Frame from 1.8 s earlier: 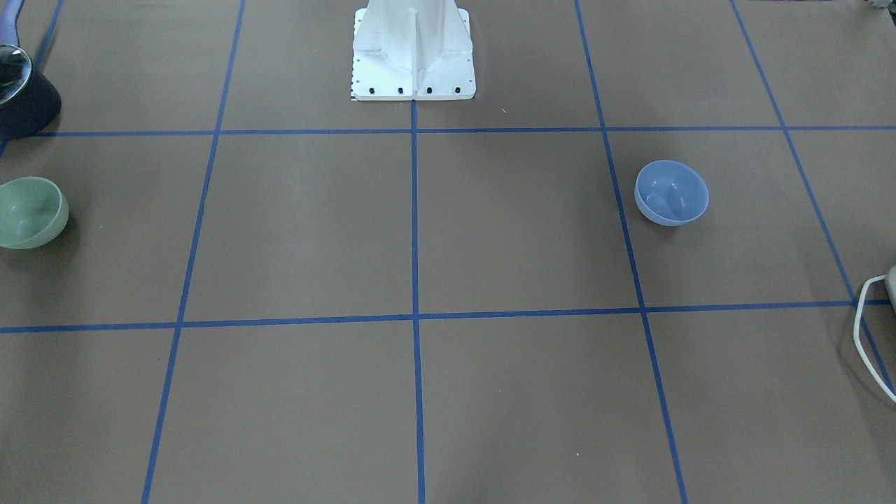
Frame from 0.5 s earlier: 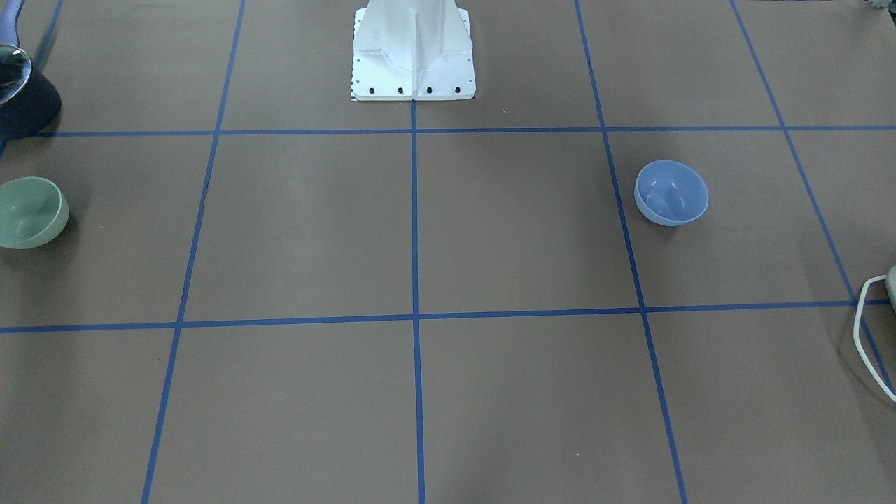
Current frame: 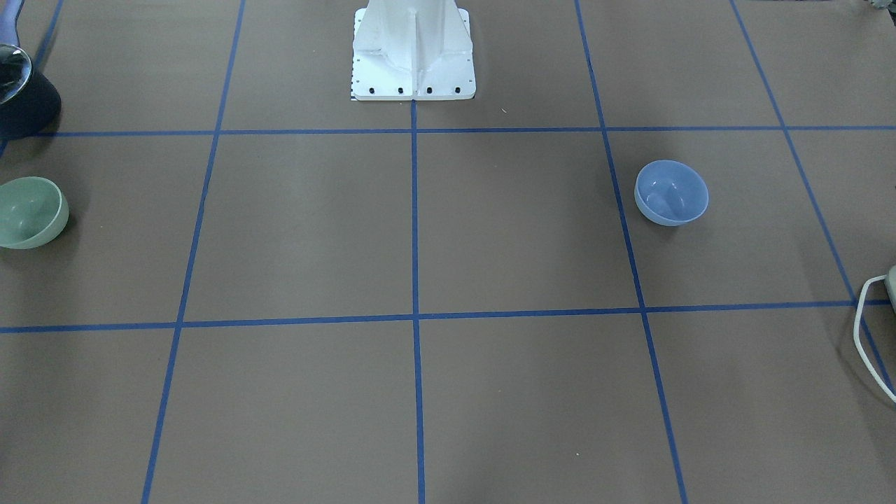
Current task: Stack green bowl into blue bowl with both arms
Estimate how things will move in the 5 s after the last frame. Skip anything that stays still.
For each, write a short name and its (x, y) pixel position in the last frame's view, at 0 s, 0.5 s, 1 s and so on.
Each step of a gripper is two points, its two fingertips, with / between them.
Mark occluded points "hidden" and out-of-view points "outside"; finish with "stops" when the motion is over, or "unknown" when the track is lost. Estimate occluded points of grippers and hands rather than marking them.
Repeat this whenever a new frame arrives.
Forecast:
robot's left gripper: outside (861, 184)/(810, 172) (792, 194)/(746, 182) (757, 205)/(714, 193) (741, 205)/(699, 193) (732, 206)/(690, 194) (728, 207)/(687, 196) (728, 208)/(687, 197) (723, 209)/(684, 198) (709, 209)/(687, 203) (695, 208)/(692, 207)
robot's right gripper: outside outside outside outside outside outside outside (2, 227)/outside (6, 222)/outside (4, 223)/outside outside

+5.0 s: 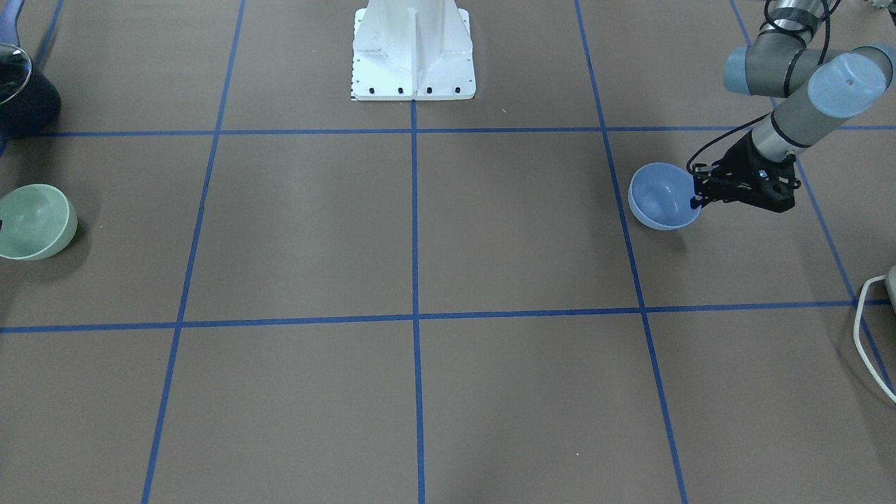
blue bowl: (665, 196) (651, 188) (588, 188) (520, 189) (478, 196) (446, 207) (414, 217) stops
green bowl: (35, 223) (41, 223) (57, 231) (74, 241) (92, 242) (110, 240) (129, 238) (154, 236) (180, 233) (236, 221) (318, 201)
robot's left gripper: (694, 207)/(692, 207) (684, 203)/(683, 203) (627, 195)/(625, 194) (536, 200)/(534, 199) (481, 213)/(479, 212) (456, 220)/(454, 220) (452, 220)/(450, 220) (451, 221)/(449, 221) (467, 209)/(437, 205) (560, 214)/(513, 204) (716, 233)/(665, 215)
robot's right gripper: outside (1, 226)/outside (17, 235)/(15, 235) (42, 250)/(40, 250) (63, 251)/(60, 252) (82, 247)/(79, 247) (88, 245)/(86, 245) (89, 244)/(86, 245) (108, 244)/(105, 245) (217, 220)/(215, 221) (300, 200)/(298, 201)

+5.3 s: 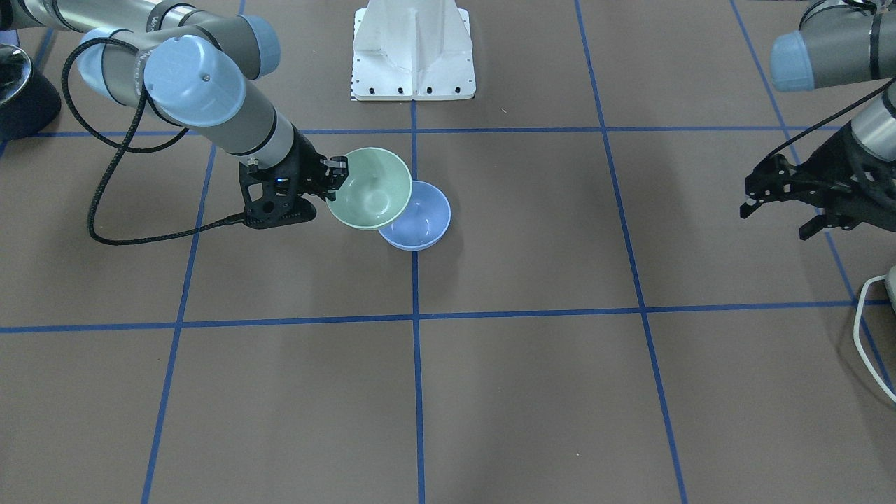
green bowl: (370, 188) (385, 194) (400, 201) (411, 206) stops
robot's left gripper: (795, 235)/(740, 215) (866, 230)/(806, 209) (886, 226)/(825, 206) (889, 224)/(827, 204) (889, 224)/(827, 204) (888, 225)/(827, 205) (889, 225)/(828, 206) (891, 224)/(830, 205) outside/(847, 202) outside/(862, 199) outside
robot's right gripper: (330, 196)/(327, 197) (353, 202)/(350, 203) (368, 208)/(366, 208) (373, 212)/(371, 213) (374, 214)/(371, 215) (387, 216)/(363, 220) (393, 217)/(344, 225) (284, 266)/(229, 275) (93, 301)/(28, 313) outside outside

